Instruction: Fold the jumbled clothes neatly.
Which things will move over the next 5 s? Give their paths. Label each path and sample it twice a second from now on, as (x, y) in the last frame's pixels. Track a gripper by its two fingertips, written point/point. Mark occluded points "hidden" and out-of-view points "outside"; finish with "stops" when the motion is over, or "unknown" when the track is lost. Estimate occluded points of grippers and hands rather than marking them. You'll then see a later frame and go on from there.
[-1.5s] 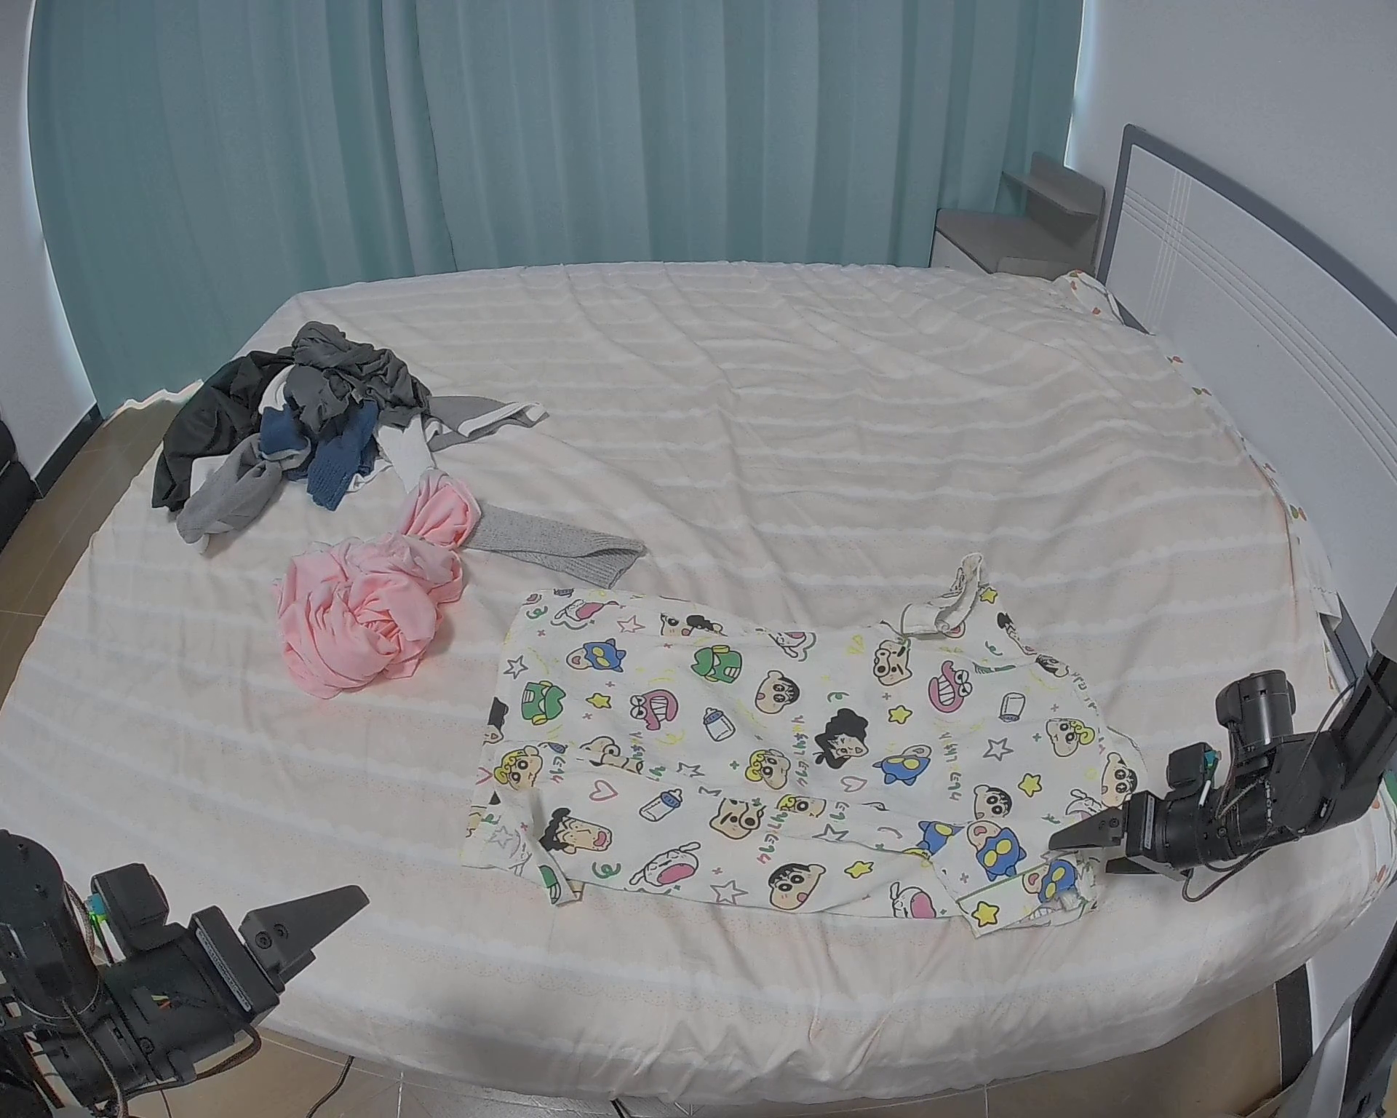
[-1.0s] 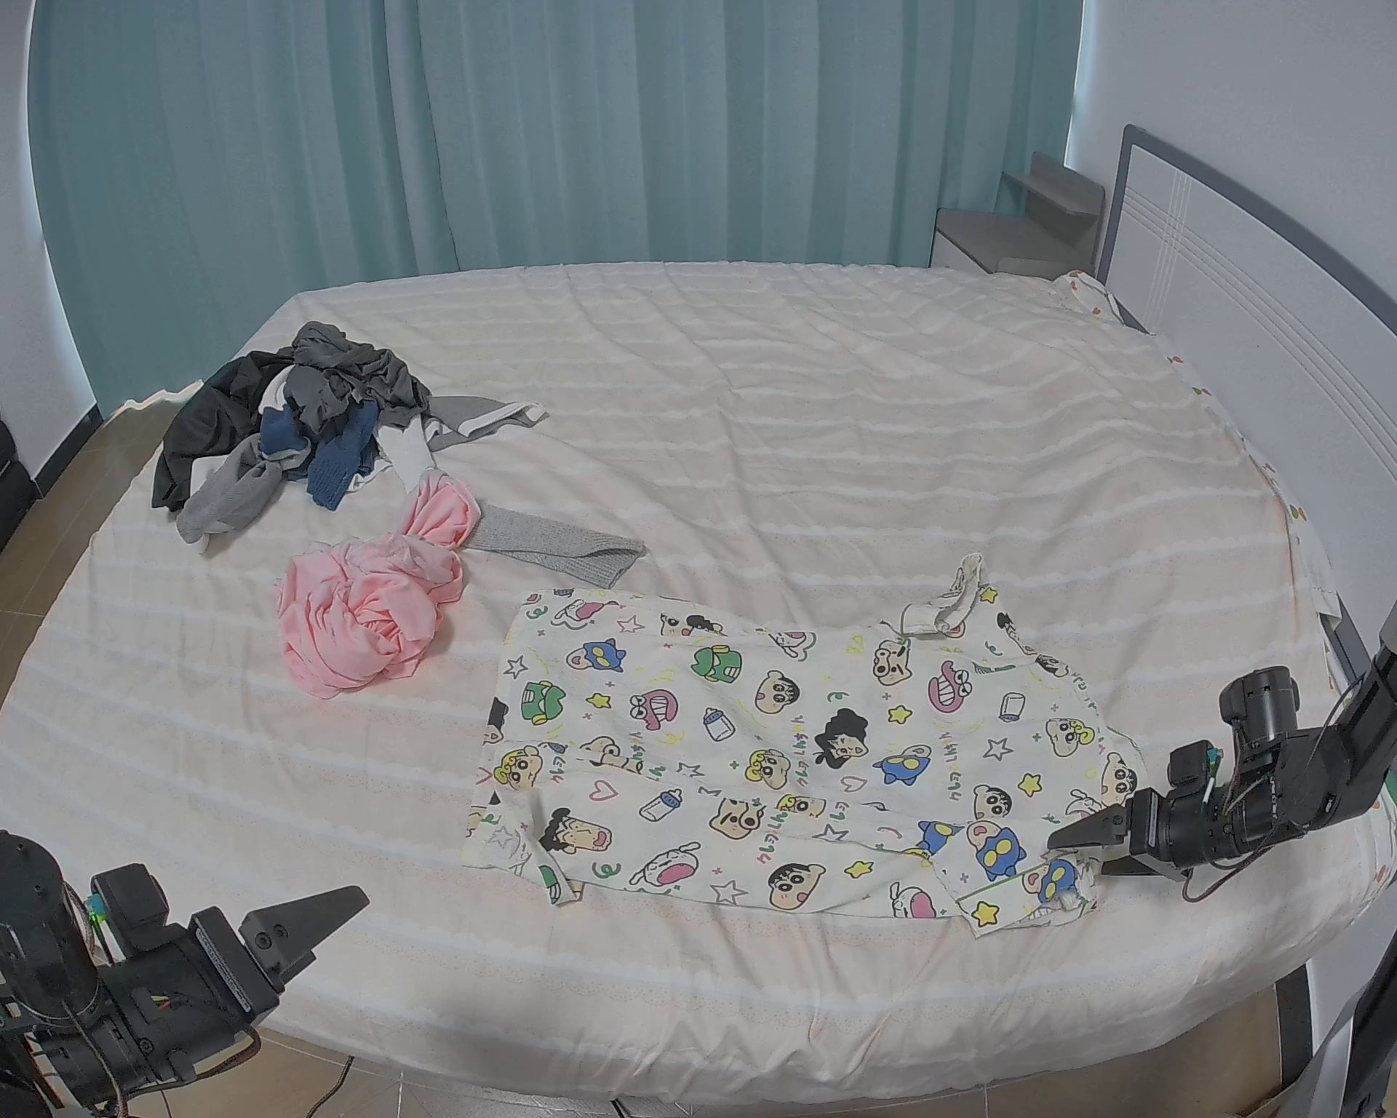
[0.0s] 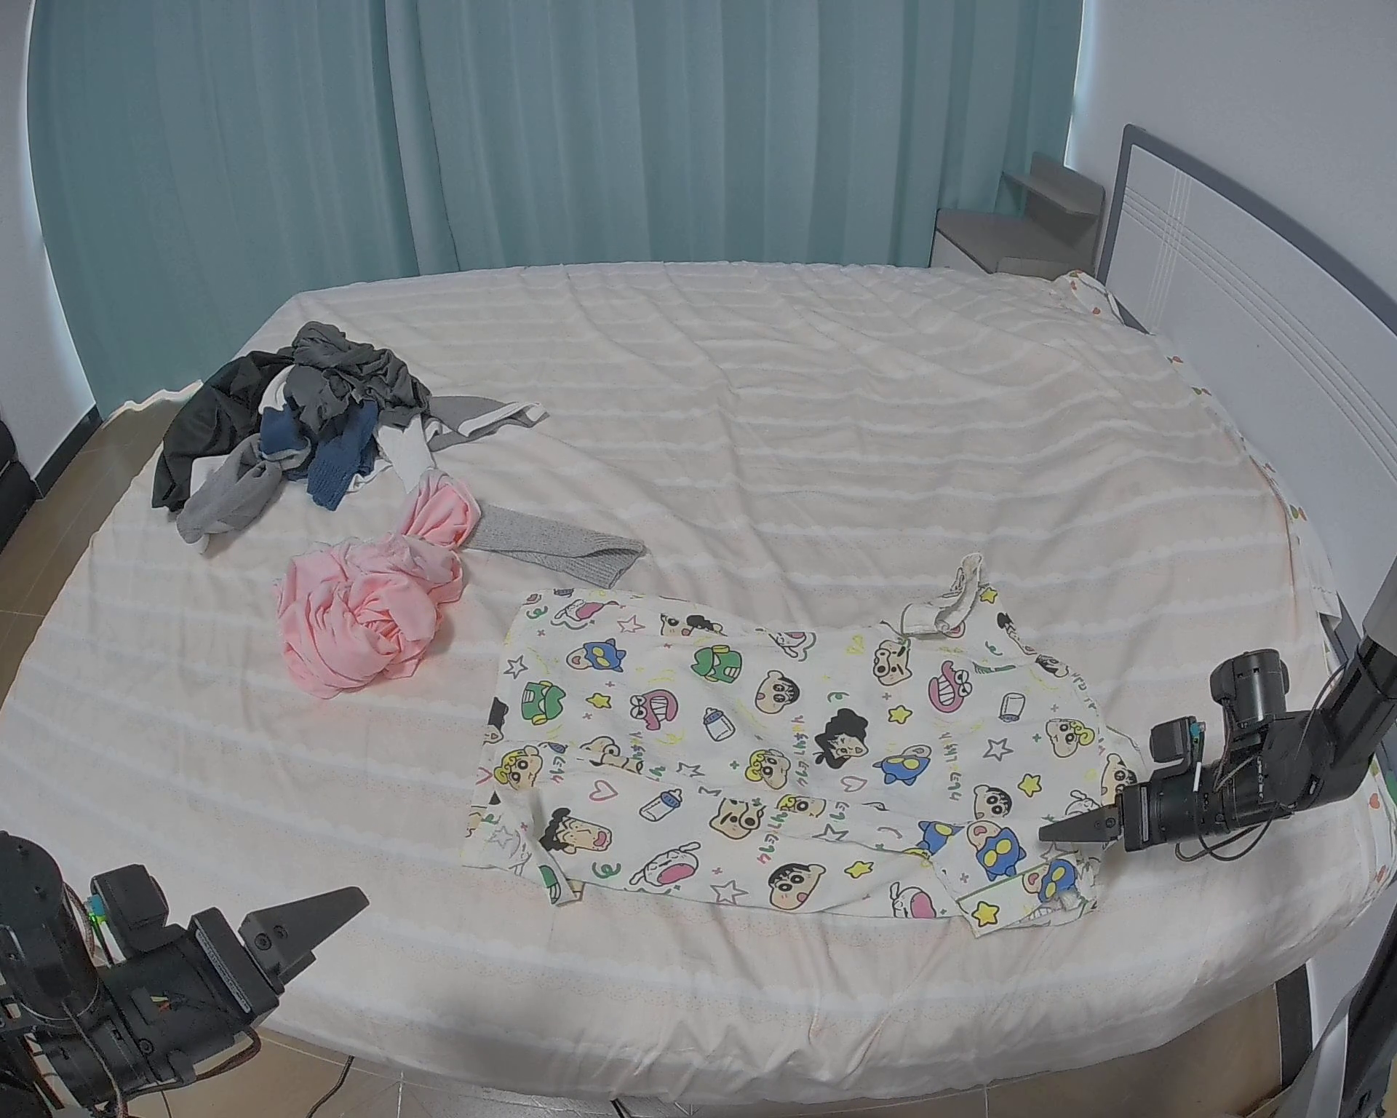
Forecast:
robot's left gripper: (306, 954)/(352, 902) (306, 956)/(352, 904) (306, 957)/(352, 904) (306, 956)/(352, 903) (306, 956)/(352, 904) (308, 958)/(354, 907) (385, 945)/(462, 897) (446, 934)/(559, 900) (478, 892)/(590, 857) (516, 873)/(623, 844) (526, 874)/(630, 846)
robot's right gripper: (1041, 823)/(1092, 811) (1031, 817)/(1077, 803) (1034, 828)/(1067, 817) (1058, 822)/(1060, 821) (1087, 786)/(1089, 786) (1086, 764)/(1088, 764) (1066, 766)/(1104, 758) (1094, 773)/(1132, 770) (1108, 777)/(1148, 767) (1096, 782)/(1135, 769) (1092, 789)/(1131, 777)

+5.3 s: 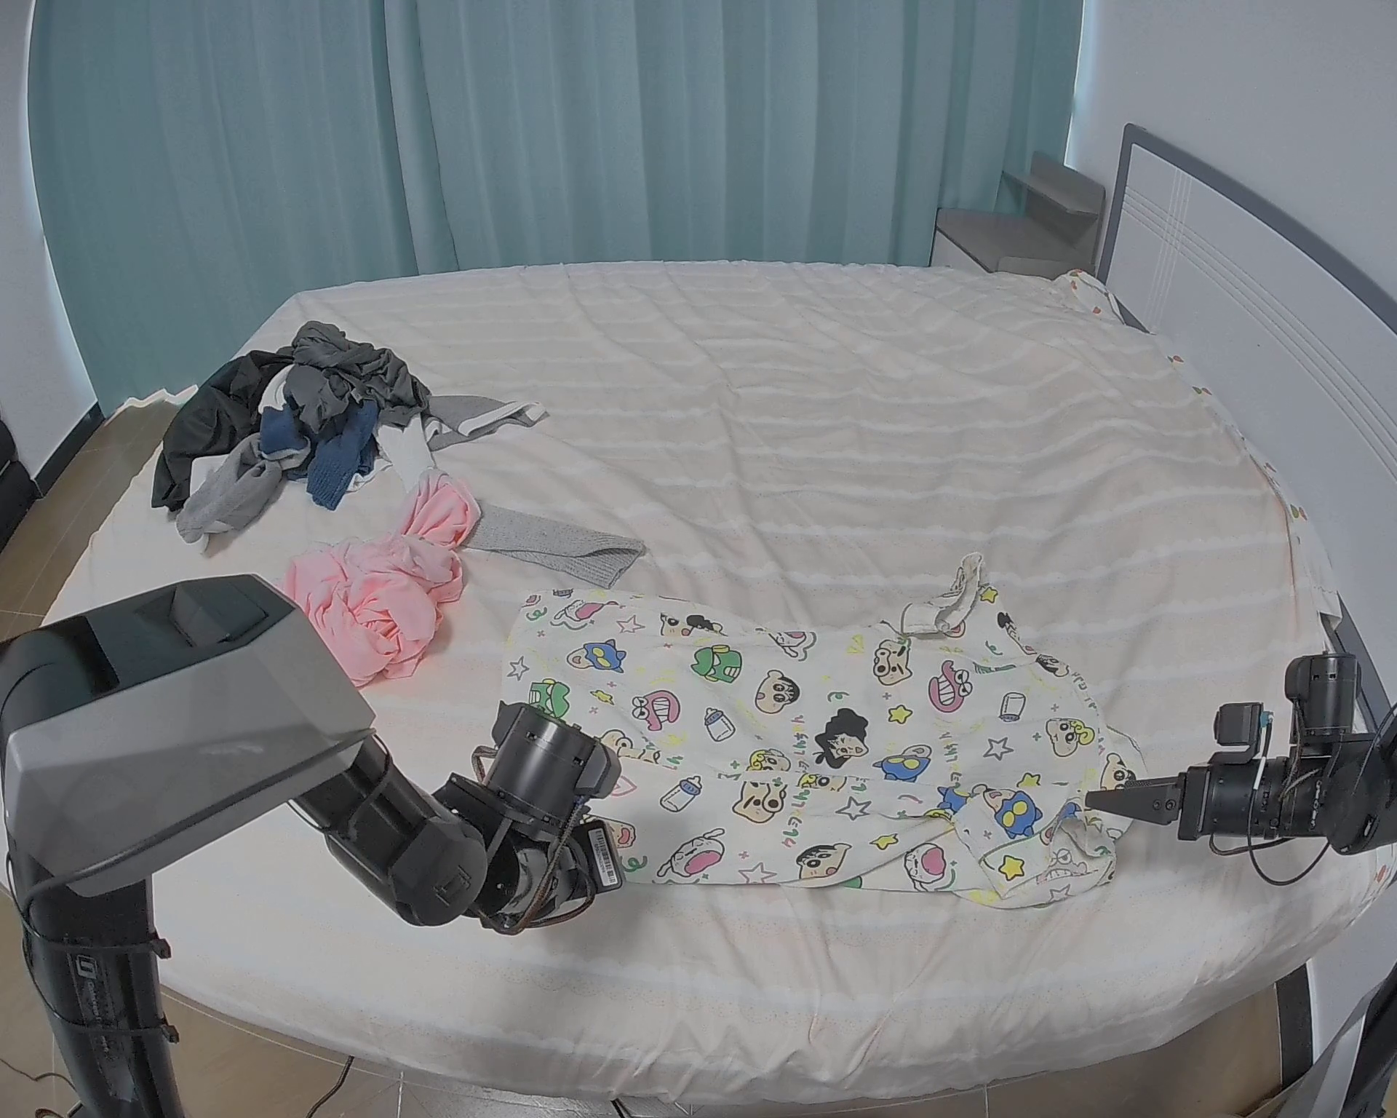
robot's left gripper: (569, 867)/(581, 864) (562, 869)/(567, 868) (555, 870)/(560, 869) (557, 869)/(562, 868) (559, 864)/(564, 863) (553, 863)/(558, 862) (508, 871)/(513, 871) (451, 860)/(456, 860) (410, 832)/(415, 833) (424, 840)/(428, 839) (488, 818)/(493, 816)
robot's right gripper: (1088, 788)/(1127, 777) (1029, 788)/(1069, 780) (999, 784)/(1066, 767) (969, 791)/(1041, 755) (983, 838)/(1059, 794) (991, 845)/(1067, 804) (986, 860)/(1061, 820) stops

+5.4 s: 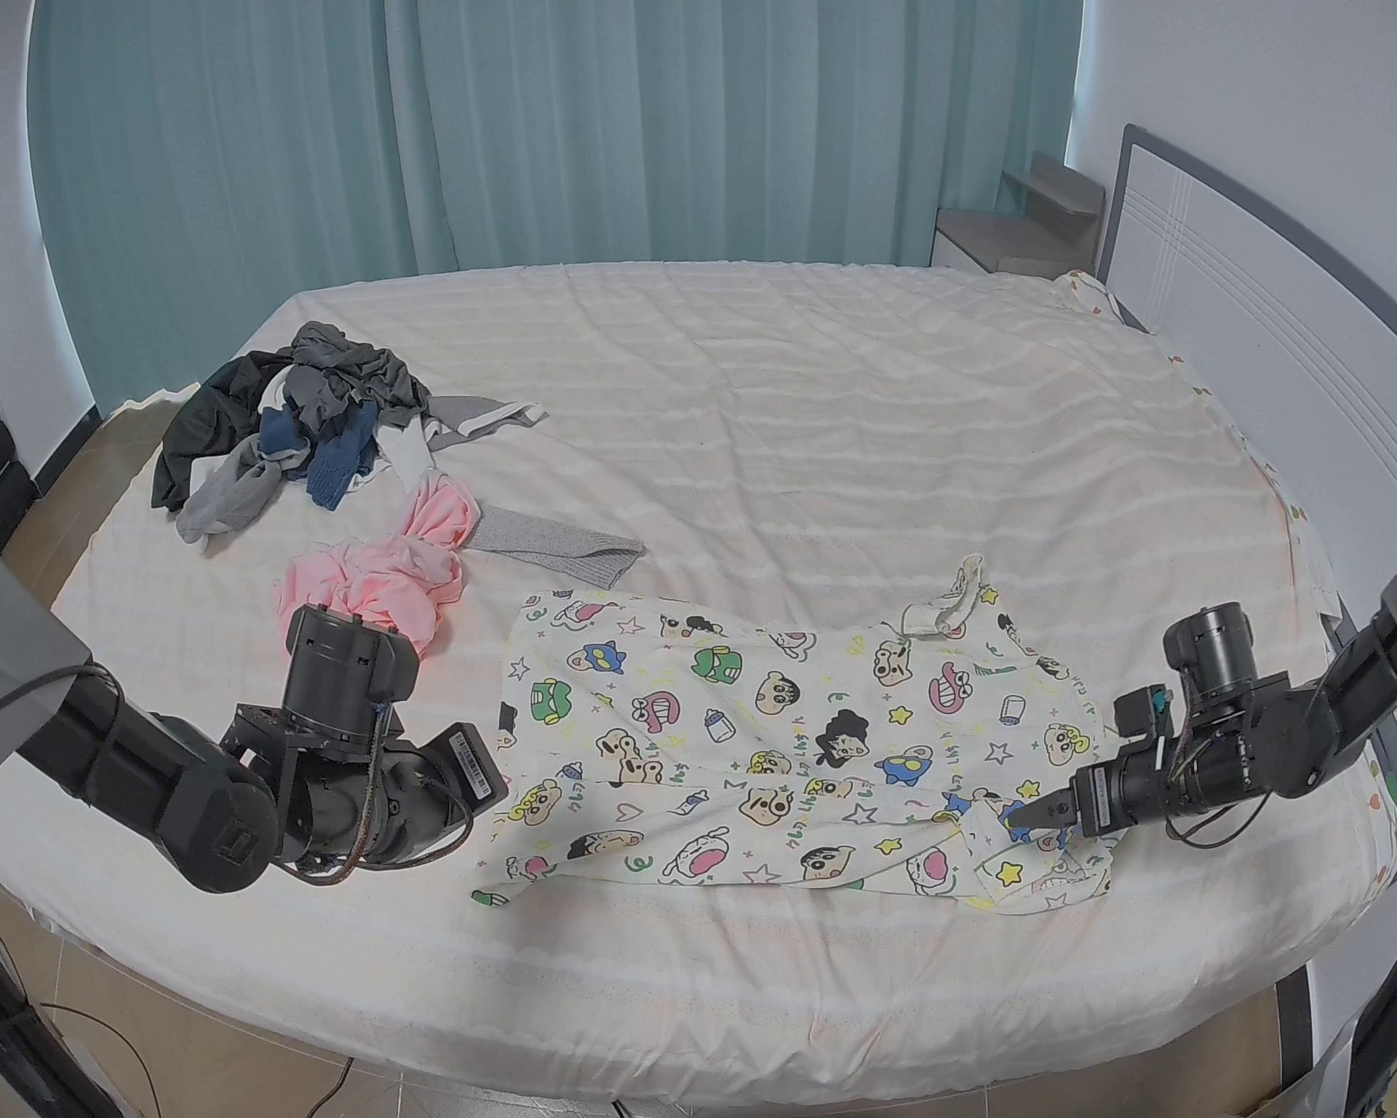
white cartoon-print shirt: (806, 751) (812, 817) (815, 846) stops
robot's left gripper: (488, 790)/(492, 787) (491, 772)/(494, 769) (493, 731)/(497, 728) (450, 749)/(514, 685) (475, 750)/(537, 688) (474, 744)/(539, 692) (530, 734)/(552, 717) (515, 707)/(518, 705) (558, 711)/(561, 709) (561, 704)/(565, 702) (551, 697)/(555, 695)
robot's right gripper: (1009, 805)/(1086, 786) (1043, 738)/(1118, 727) (1052, 729)/(1124, 723) (1063, 734)/(1134, 732) (1081, 735)/(1148, 734) (1079, 735)/(1147, 733) (1072, 726)/(1140, 726) (1067, 673)/(1129, 677) (1031, 694)/(1080, 692) (996, 704)/(1042, 698) (977, 705)/(1023, 698)

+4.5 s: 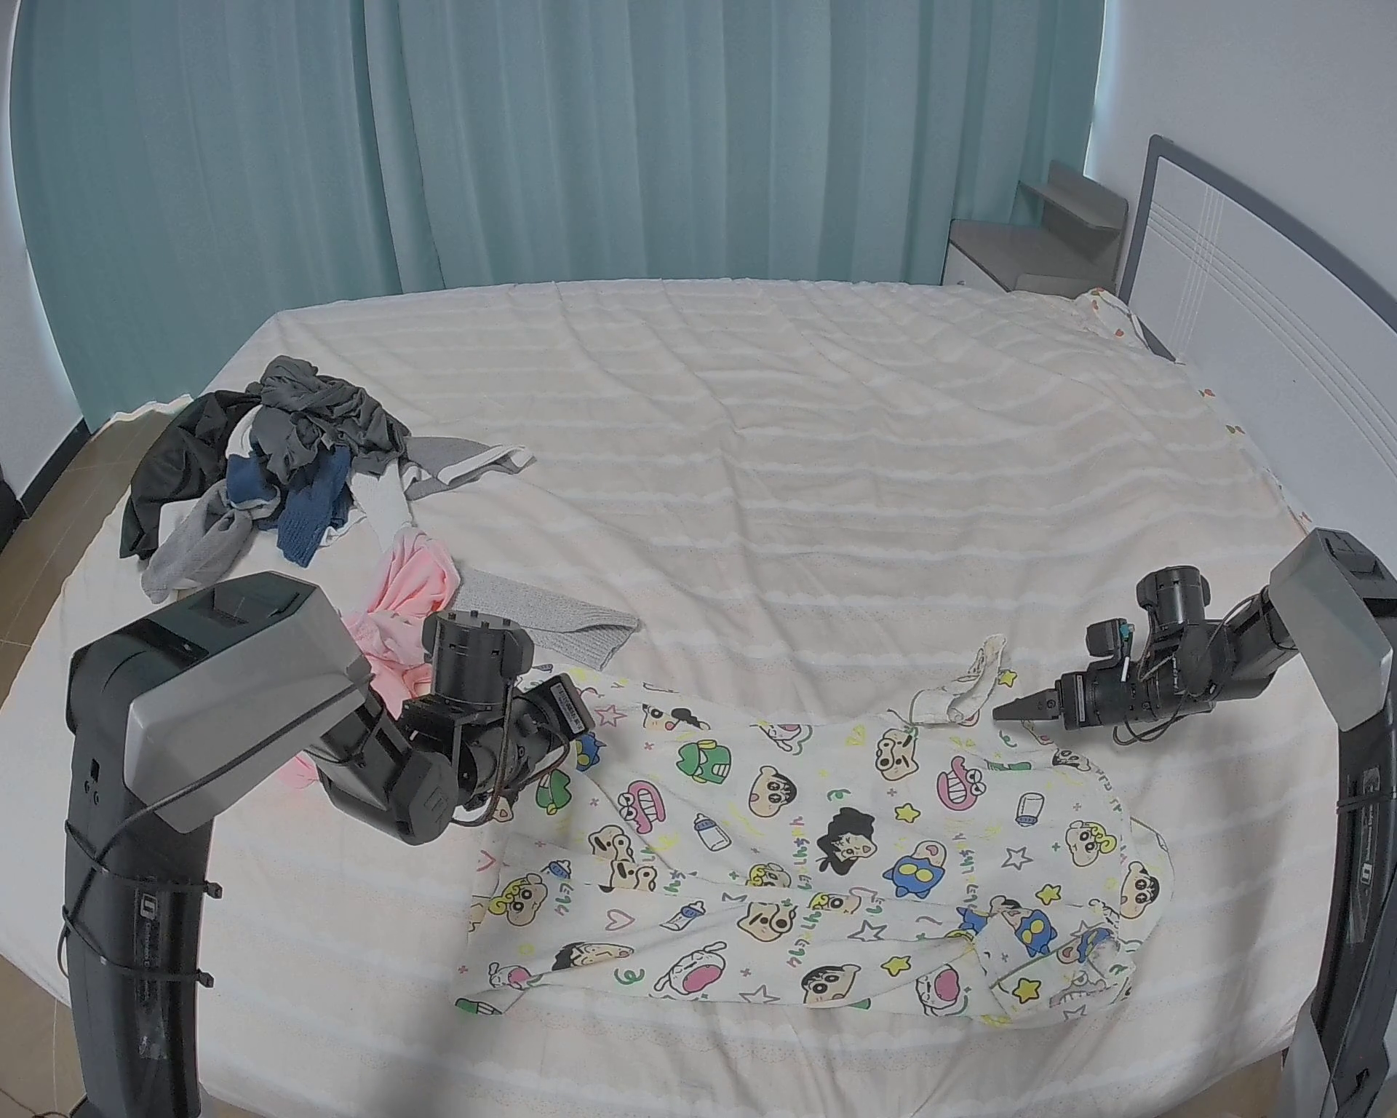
robot's left gripper: (561, 704)/(565, 702) (551, 697)/(555, 695) (542, 703)/(546, 701) (526, 691)/(530, 689) (515, 663)/(520, 662) (519, 672)/(523, 671) (522, 671)/(526, 670) (521, 662)/(525, 661) (521, 653)/(525, 652) (513, 674)/(517, 673) (516, 655)/(521, 654)
robot's right gripper: (996, 704)/(1042, 698) (977, 705)/(1023, 698) (1008, 696)/(1010, 695) (1031, 672)/(1033, 671) (1064, 644)/(1066, 643) (1057, 660)/(1062, 660) (1000, 666)/(1044, 667) (960, 678)/(998, 677) (996, 659)/(998, 659) (1012, 642)/(1015, 642) (1020, 654)/(1022, 655)

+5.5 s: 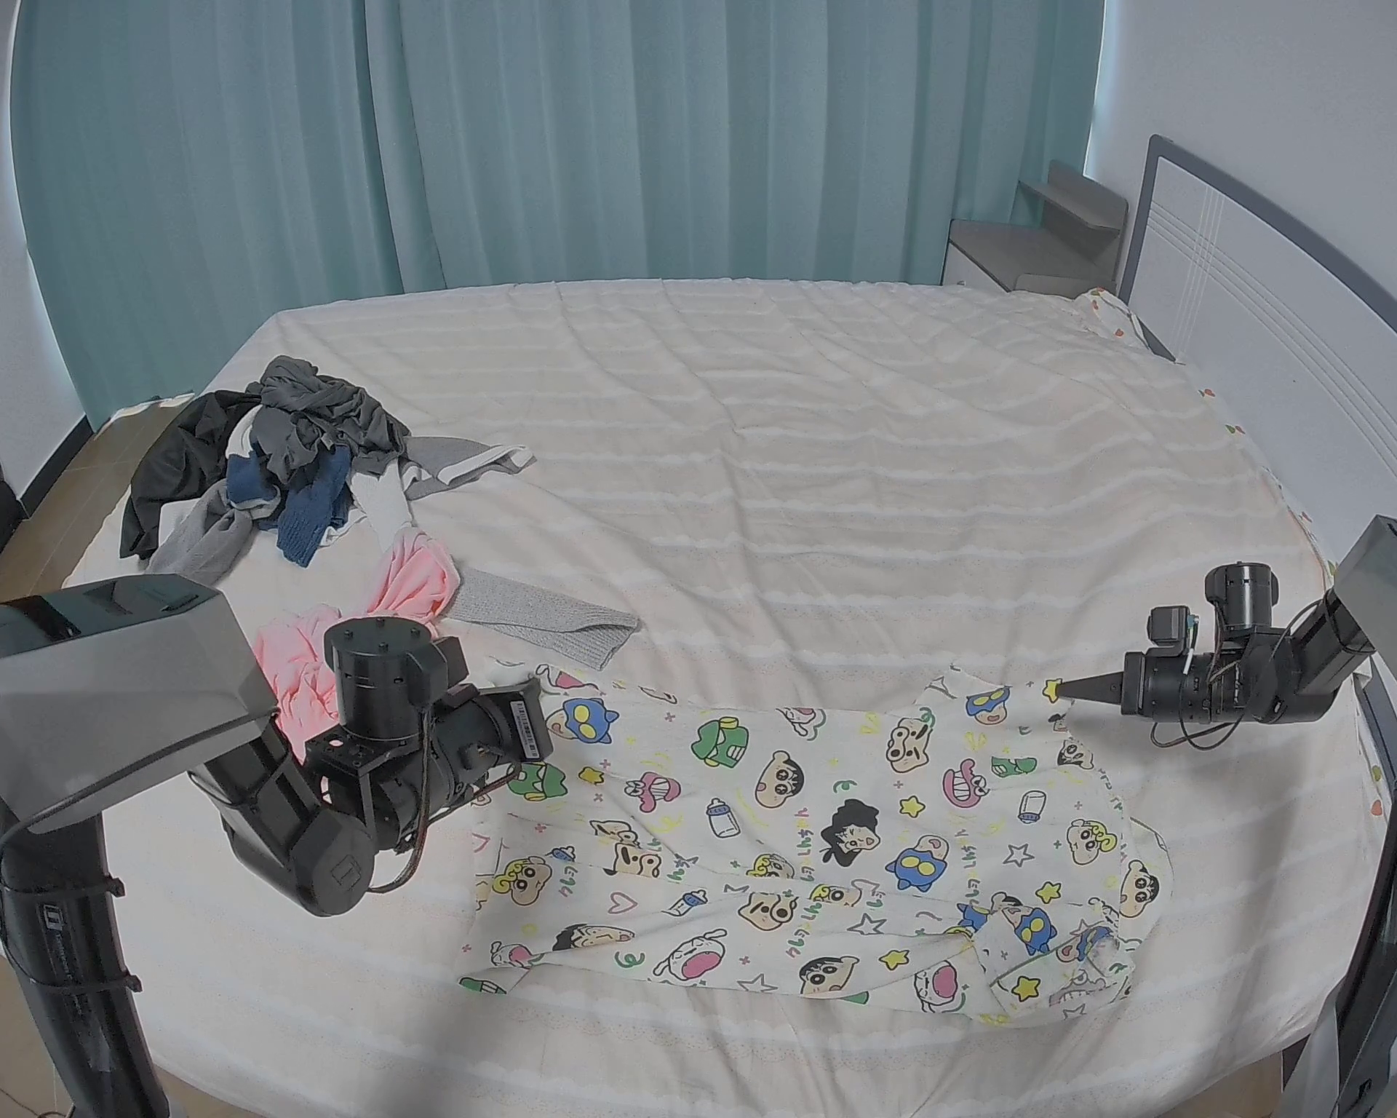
white cartoon-print shirt: (810, 841) (812, 852) (812, 854) (812, 857) (812, 859) (812, 861) (812, 871) (812, 884) (812, 891) stops
robot's left gripper: (524, 681)/(528, 680) (516, 714)/(520, 714) (519, 730)/(524, 730) (519, 743)/(524, 743) (518, 751)/(523, 751) (516, 743)/(521, 744) (511, 758)/(515, 759) (510, 775)/(514, 776) (513, 796)/(517, 797) stops
robot's right gripper: (1055, 679)/(1057, 679) (1054, 717)/(1055, 718) (1031, 713)/(1067, 715) (992, 715)/(1034, 712) (1010, 720)/(1013, 720) (1042, 708)/(1045, 708) (1074, 731)/(1076, 731) (1077, 805)/(1079, 804) (1081, 854)/(1083, 853) (1081, 879)/(1083, 878) (1080, 895)/(1082, 895)

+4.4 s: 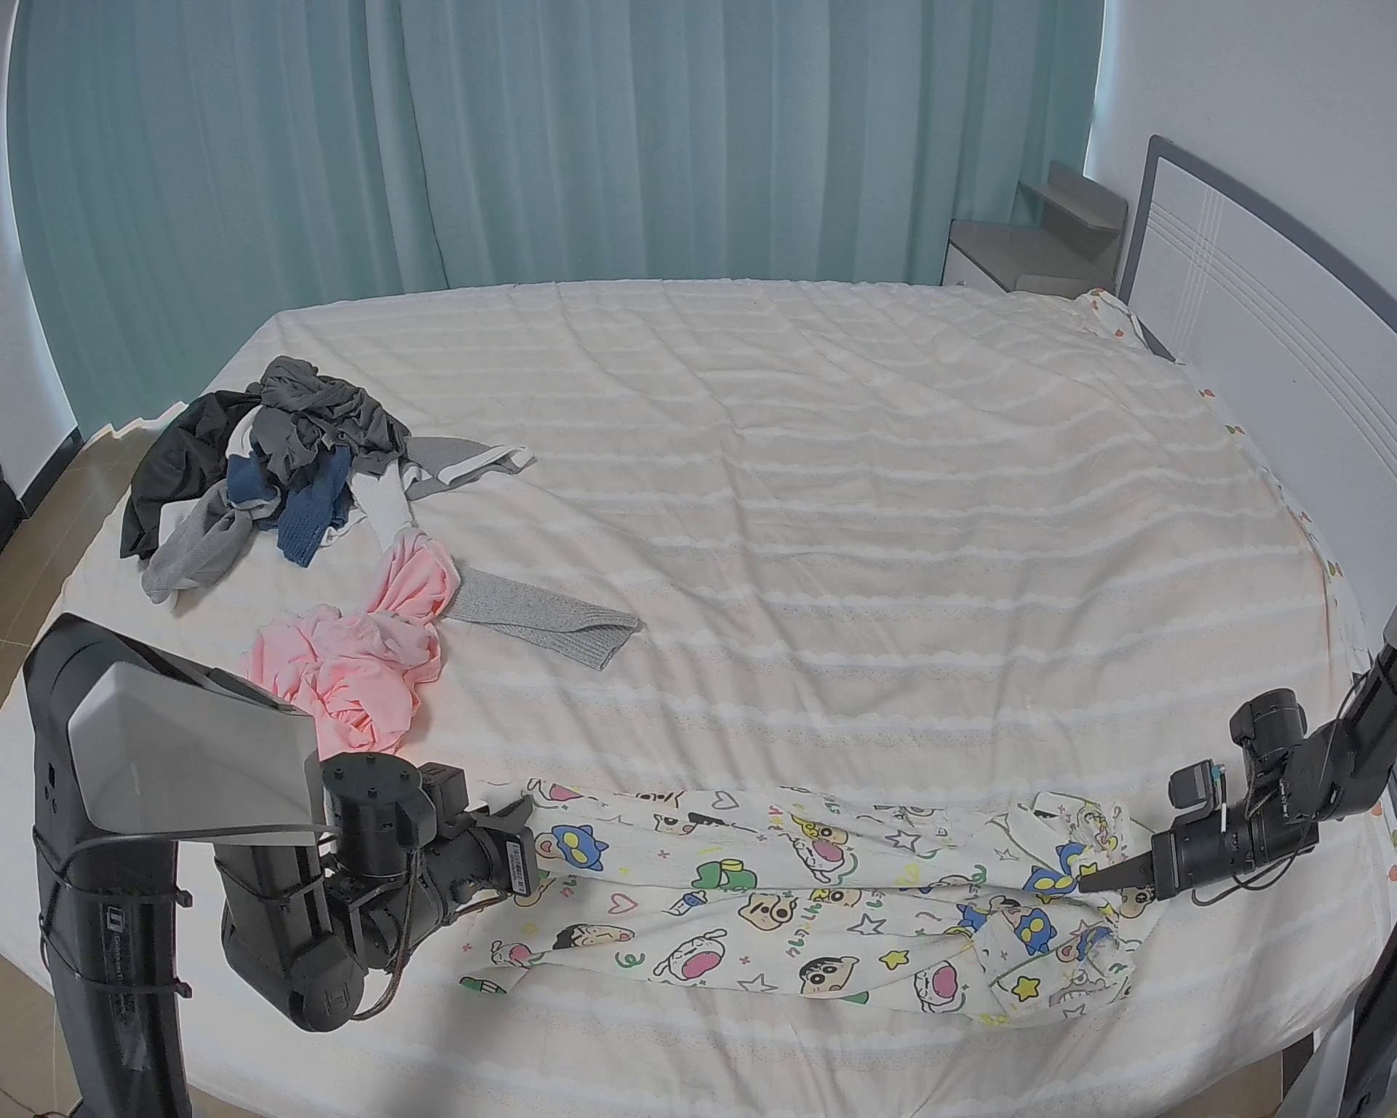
robot's left gripper: (518, 796)/(522, 797) (521, 789)/(526, 790) (470, 784)/(570, 795) (446, 771)/(529, 734) (391, 815)/(453, 752) (379, 830)/(435, 762) stops
robot's right gripper: (1081, 875)/(1083, 875) (1080, 893)/(1082, 892) (1067, 897)/(1106, 888) (1100, 821)/(1139, 809) (1022, 833)/(1061, 801) (1031, 841)/(1075, 817) (1055, 860)/(1101, 842) (1053, 823)/(1098, 794) (1047, 812)/(1093, 779) (1071, 802)/(1116, 773) (1009, 852)/(1054, 815)

